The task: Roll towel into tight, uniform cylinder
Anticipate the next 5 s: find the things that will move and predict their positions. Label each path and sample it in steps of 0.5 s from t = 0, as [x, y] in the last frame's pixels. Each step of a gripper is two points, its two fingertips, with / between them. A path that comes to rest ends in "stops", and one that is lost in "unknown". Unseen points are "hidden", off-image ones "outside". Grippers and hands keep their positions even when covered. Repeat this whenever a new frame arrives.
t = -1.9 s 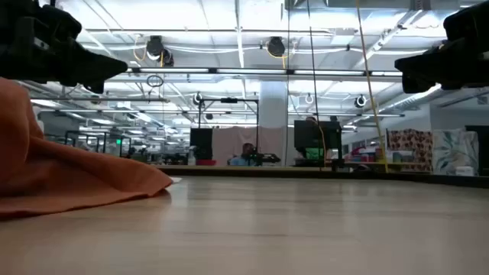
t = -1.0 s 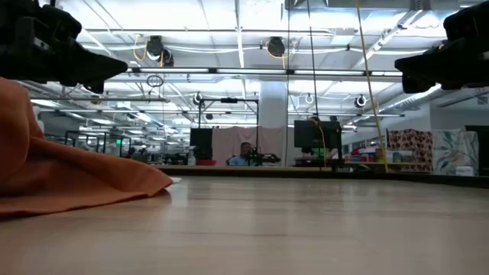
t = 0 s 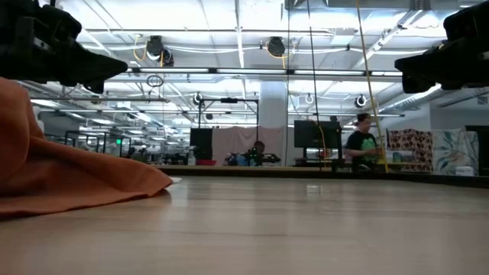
robot's left gripper: [125, 69]/[124, 68] [125, 69]/[124, 68] [125, 69]/[124, 68] [125, 69]/[124, 68] [125, 69]/[124, 68] [126, 65]/[124, 64] [126, 66]/[124, 64] [126, 66]/[124, 64] [124, 50]/[123, 49] outside [127, 35]/[125, 32]
robot's right gripper: [400, 67]/[400, 67] [400, 67]/[400, 67] [400, 67]/[400, 67] [396, 67]/[396, 67] [397, 63]/[397, 63] [394, 2]/[394, 2] outside outside [311, 15]/[311, 15] [265, 77]/[265, 77] [211, 128]/[211, 128]

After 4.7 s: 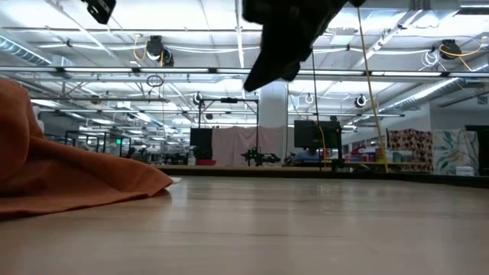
orange towel: [58, 168] [58, 168] [58, 168] [60, 163] [89, 163] [132, 168] [176, 174] [169, 184] [167, 186] [171, 186] [171, 175]
robot's left gripper: outside [132, 58]/[130, 56] [117, 91]/[114, 90] [106, 117]/[103, 116] [106, 117]/[103, 116] [110, 125]/[107, 123] [69, 198]/[65, 200] [97, 149]/[93, 149] outside [74, 188]/[40, 201] [103, 126]/[99, 127]
robot's right gripper: [243, 99]/[243, 99] [171, 126]/[173, 127] [158, 169]/[171, 170] [157, 202]/[171, 200] [204, 157]/[205, 157] [278, 127]/[279, 127] [295, 125]/[295, 124] [325, 113]/[330, 115] [250, 96]/[259, 105] [225, 148]/[236, 150] [228, 147]/[237, 147]

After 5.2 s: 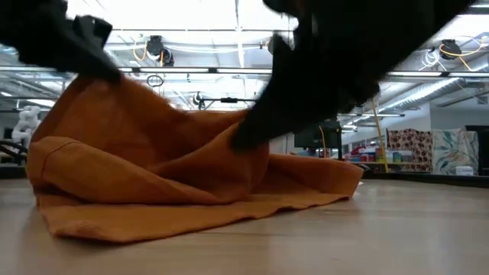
orange towel: [170, 167] [174, 178] [180, 189] [193, 198] [206, 208] [206, 208] [206, 208] [207, 208] [212, 203] [238, 175] [264, 161]
robot's left gripper: [121, 73]/[119, 74] [127, 58]/[127, 58] [125, 81]/[125, 82] [116, 101]/[115, 102] [114, 100]/[107, 98] [129, 101]/[127, 101] [134, 105]/[132, 107] [146, 104]/[144, 107] [164, 118]/[160, 123] [178, 114]/[177, 118] [170, 126]/[168, 133]
robot's right gripper: [230, 167]/[239, 164] [239, 216]/[248, 210] [334, 226]/[337, 221] [360, 177]/[366, 176] [300, 128]/[309, 127] [300, 166]/[309, 161] [293, 185]/[311, 181] [298, 192]/[300, 191] [275, 161]/[276, 161] [272, 80]/[272, 80] [283, 52]/[283, 52]

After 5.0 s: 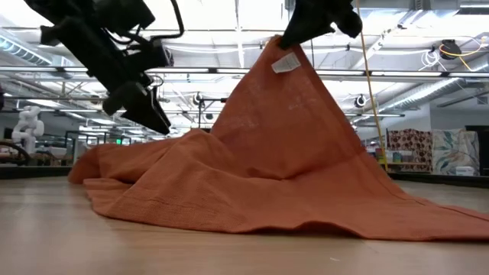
orange towel: [264, 161] [265, 160] [265, 160] [265, 160] [265, 164] [257, 156] [239, 114] [247, 84] [267, 98] [266, 134] [286, 156]
robot's left gripper: [170, 126]/[168, 133] [138, 152]/[141, 156] [132, 163]/[135, 169] [130, 177]/[132, 181] [132, 167]/[132, 168] [153, 94]/[153, 94] outside outside outside [211, 55]/[211, 55] [224, 101]/[224, 101]
robot's right gripper: [283, 52]/[283, 52] [284, 48]/[284, 48] [284, 48]/[284, 48] [284, 48]/[284, 48] [281, 58]/[282, 58] [285, 73]/[285, 73] outside outside outside [346, 64]/[346, 64] [349, 109]/[349, 109]

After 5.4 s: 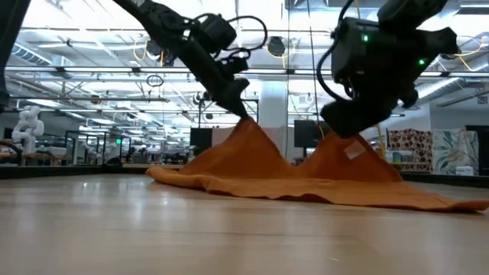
orange towel: [303, 173] [314, 178] [316, 180] [324, 180] [331, 181] [335, 183] [322, 183] [319, 184] [321, 185] [319, 188] [314, 181]
robot's left gripper: [247, 115]/[247, 115] [212, 124]/[218, 126] [144, 172]/[147, 178] [180, 153]/[181, 153] [251, 96]/[252, 95] [245, 123]/[249, 119] [200, 149]/[203, 147] [177, 170]/[177, 171] [247, 115]/[248, 115] [232, 131]/[233, 130] [220, 135]/[220, 135]
robot's right gripper: [353, 140]/[353, 140] [359, 146]/[360, 146] [359, 149]/[360, 148] [354, 152]/[363, 148] [346, 152]/[355, 148] [334, 155]/[343, 153] [316, 151]/[323, 152] [304, 182]/[310, 182] [278, 157]/[285, 160] [263, 174]/[273, 172] [271, 187]/[272, 187]

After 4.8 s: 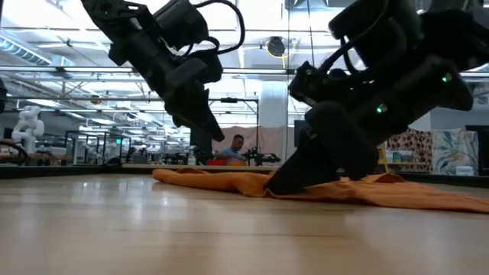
orange towel: [319, 188] [306, 170] [304, 171] [311, 173] [313, 174] [308, 172] [303, 169] [310, 176] stops
robot's left gripper: [222, 138]/[222, 138] [215, 133]/[215, 133] [208, 154]/[208, 155] [222, 145]/[224, 150] [219, 157]/[217, 164] [221, 167]/[221, 167] [199, 111]/[199, 111] [169, 149]/[166, 150] [212, 94]/[206, 92] [208, 169]/[204, 177] [202, 190]/[201, 192]
robot's right gripper: [266, 201]/[270, 198] [285, 151]/[285, 151] [313, 168]/[313, 168] [324, 176]/[324, 176] [319, 177]/[320, 177] [318, 177]/[318, 177] [312, 178]/[312, 178] [309, 175]/[312, 176] [308, 171]/[317, 173] [303, 167]/[313, 170] [304, 167]/[314, 170]

